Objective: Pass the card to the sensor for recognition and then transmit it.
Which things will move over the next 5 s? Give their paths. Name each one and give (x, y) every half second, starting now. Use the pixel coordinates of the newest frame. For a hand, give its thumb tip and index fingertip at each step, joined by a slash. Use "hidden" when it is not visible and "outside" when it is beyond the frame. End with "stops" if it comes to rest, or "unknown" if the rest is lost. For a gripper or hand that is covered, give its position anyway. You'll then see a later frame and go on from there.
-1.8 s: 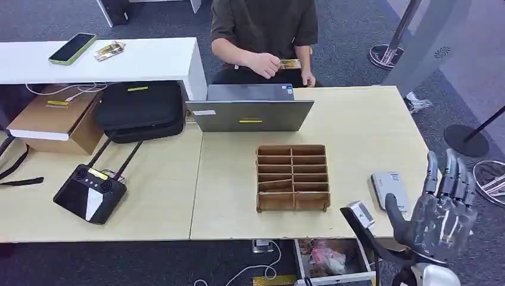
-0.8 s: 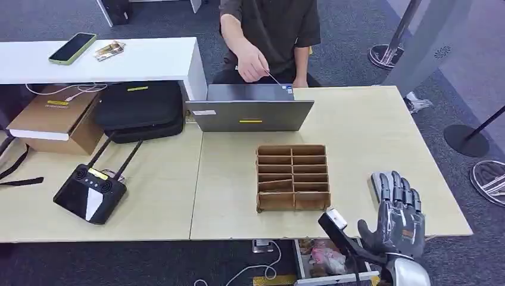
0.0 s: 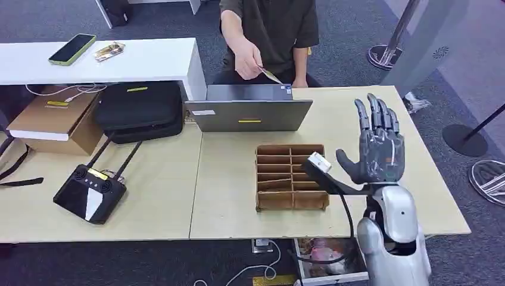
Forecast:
gold patterned card: (270, 75) (277, 76) (280, 87) (278, 94) (276, 94) (277, 93) (295, 88) (328, 88) (365, 105) (384, 139) (398, 166)
five-fingered robot hand: (339, 152)/(357, 101) (300, 111)/(306, 55) (285, 103)/(284, 58) (284, 100)/(283, 69) (284, 95)/(287, 77) (288, 90)/(294, 82) (306, 86)/(313, 77) (339, 88)/(345, 79) (376, 105)/(382, 97) (395, 140)/(401, 132) (409, 168)/(414, 161)
human hand on the left: (261, 66)/(259, 72) (269, 69)/(266, 75) (273, 80)/(266, 85) (272, 79)/(264, 82) (272, 67)/(266, 67) (265, 64)/(260, 62) (243, 82)/(238, 86) outside outside outside outside
human hand on the right: (293, 87)/(298, 91) outside outside outside outside outside outside outside outside outside (307, 13)/(312, 11)

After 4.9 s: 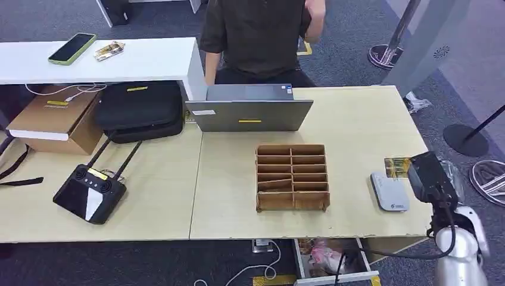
gold patterned card: (400, 167) (388, 165) (376, 164) (375, 172) (382, 182) (398, 190) (380, 202) (379, 198) (378, 193) (382, 184) (384, 180)
five-fingered robot hand: (411, 168)/(417, 161) (399, 166)/(405, 159) (387, 165)/(393, 157) (385, 173)/(391, 165) (392, 183)/(398, 174) (410, 192)/(415, 182) (387, 203)/(391, 193) (387, 199)/(391, 189) (387, 195)/(391, 185) (393, 187)/(397, 175) (396, 183)/(400, 172)
human hand on the right: (307, 6)/(312, 2) (307, 43)/(312, 43) (307, 80)/(313, 84) (307, 88)/(313, 92) stops

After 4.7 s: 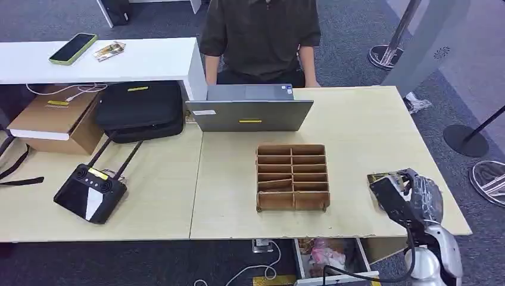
gold patterned card: (383, 181) (384, 179) (389, 182) (393, 185) (394, 182) (388, 169) (382, 157) (395, 156) (404, 165) (403, 174) (400, 182)
five-fingered robot hand: (395, 184)/(399, 173) (396, 182)/(400, 171) (401, 186)/(406, 174) (406, 189)/(411, 178) (406, 185)/(412, 175) (399, 172)/(405, 162) (393, 159)/(398, 149) (405, 158)/(411, 148) (414, 166)/(420, 157) (412, 176)/(419, 167) (408, 184)/(415, 175)

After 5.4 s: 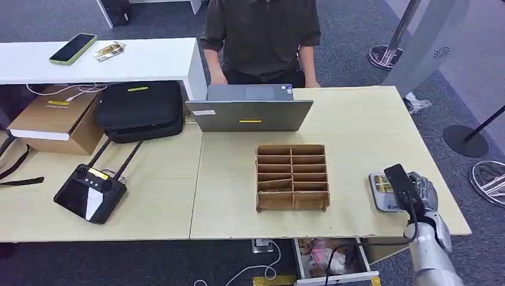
gold patterned card: (388, 184) (382, 188) (392, 148) (353, 110) (313, 71) (257, 54) (189, 50) hidden hidden hidden hidden
five-fingered robot hand: (398, 186)/(405, 176) (391, 190)/(398, 180) (405, 151)/(411, 141) (364, 114)/(367, 102) (323, 78)/(323, 63) (304, 65)/(304, 43) (298, 69)/(303, 35) (326, 68)/(325, 30) (363, 65)/(354, 25) (371, 55)/(360, 23) (371, 63)/(363, 32)
human hand on the left: (227, 85)/(221, 89) (227, 24)/(226, 33) (204, 45)/(203, 54) (235, 45)/(238, 53) (266, 46)/(272, 52) (244, 45)/(247, 49) (187, 43)/(180, 46) (179, 55)/(170, 60) (182, 70)/(173, 78) (185, 73)/(175, 82) (185, 73)/(174, 83)

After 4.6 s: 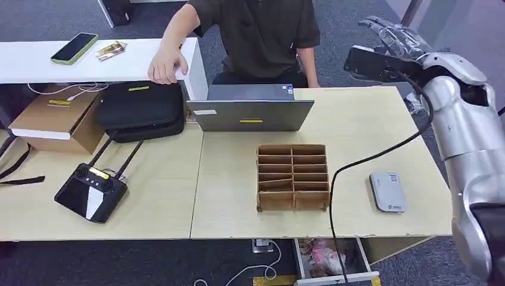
five-fingered robot hand: (371, 52)/(360, 23) (371, 66)/(364, 35) (372, 72)/(365, 39) (377, 84)/(372, 50) (385, 130)/(380, 90) (390, 173)/(385, 129) (400, 150)/(381, 107) (383, 201)/(369, 157) (364, 228)/(356, 181) (343, 238)/(341, 190) (319, 231)/(318, 184)
human hand on the left: (185, 73)/(175, 82) (185, 73)/(173, 83) (185, 73)/(174, 83) (186, 73)/(175, 83) (187, 72)/(175, 82) (187, 72)/(175, 83) (186, 73)/(175, 83) (188, 72)/(176, 82) (188, 72)/(176, 83) (187, 73)/(175, 83) (176, 68)/(166, 81)

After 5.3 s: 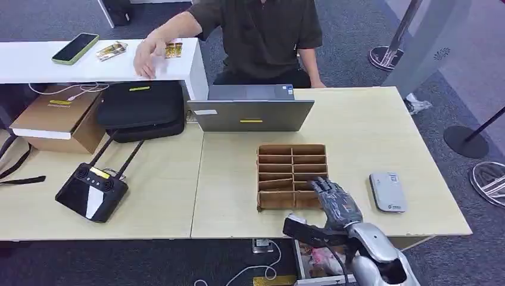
five-fingered robot hand: (311, 228)/(311, 182) (316, 230)/(315, 182) (318, 233)/(321, 184) (316, 233)/(317, 185) (311, 230)/(311, 183) (309, 229)/(308, 182) (308, 222)/(308, 175) (311, 215)/(312, 169) (314, 209)/(316, 164) (318, 207)/(320, 163) (320, 208)/(322, 165)
human hand on the left: (160, 61)/(153, 77) (160, 60)/(154, 76) (161, 62)/(155, 76) (160, 62)/(155, 76) (160, 63)/(155, 76) (159, 63)/(154, 76) (170, 63)/(165, 76) (198, 64)/(194, 75) (227, 65)/(222, 74) (243, 59)/(239, 68) (241, 61)/(238, 70)

